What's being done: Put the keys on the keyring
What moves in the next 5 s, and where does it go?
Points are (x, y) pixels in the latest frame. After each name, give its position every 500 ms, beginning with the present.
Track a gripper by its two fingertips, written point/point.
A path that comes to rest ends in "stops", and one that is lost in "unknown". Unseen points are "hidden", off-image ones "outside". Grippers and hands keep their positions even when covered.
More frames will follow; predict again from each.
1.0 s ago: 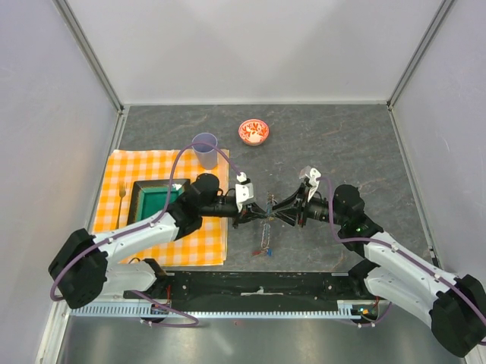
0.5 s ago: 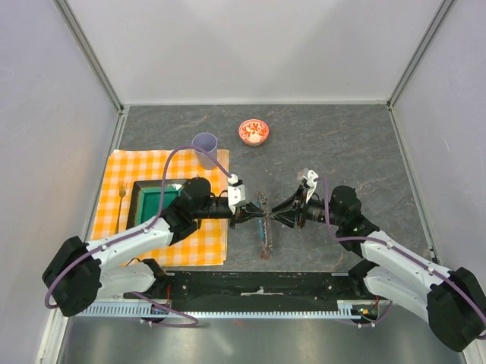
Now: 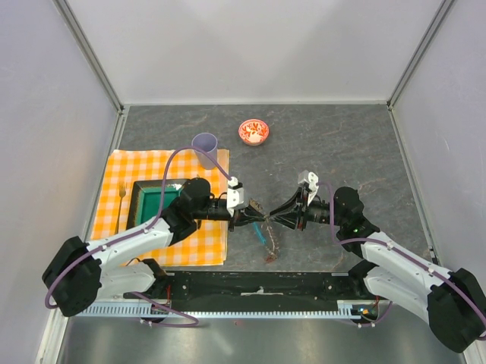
blue-handled keyring with tagged keys: (265, 230) (265, 230) (266, 231) (268, 233) (266, 221) (275, 211) (270, 211) (260, 217) stops
robot's left gripper: (265, 218)/(265, 218) (265, 220)/(265, 220) (267, 221)/(267, 221) (270, 221)/(270, 221) (266, 212)/(266, 212) (285, 190)/(285, 190) (276, 199)/(276, 199) (259, 181)/(268, 190) (191, 158)/(217, 165) (150, 178)/(176, 185) (140, 185)/(167, 190)
robot's right gripper: (269, 217)/(270, 213) (269, 219)/(269, 219) (268, 220)/(268, 220) (266, 220)/(266, 220) (284, 199)/(294, 193) (301, 188)/(325, 184) (309, 189)/(334, 187) (315, 187)/(341, 187) (337, 179)/(365, 183) (367, 179)/(398, 185) (371, 182)/(402, 190)

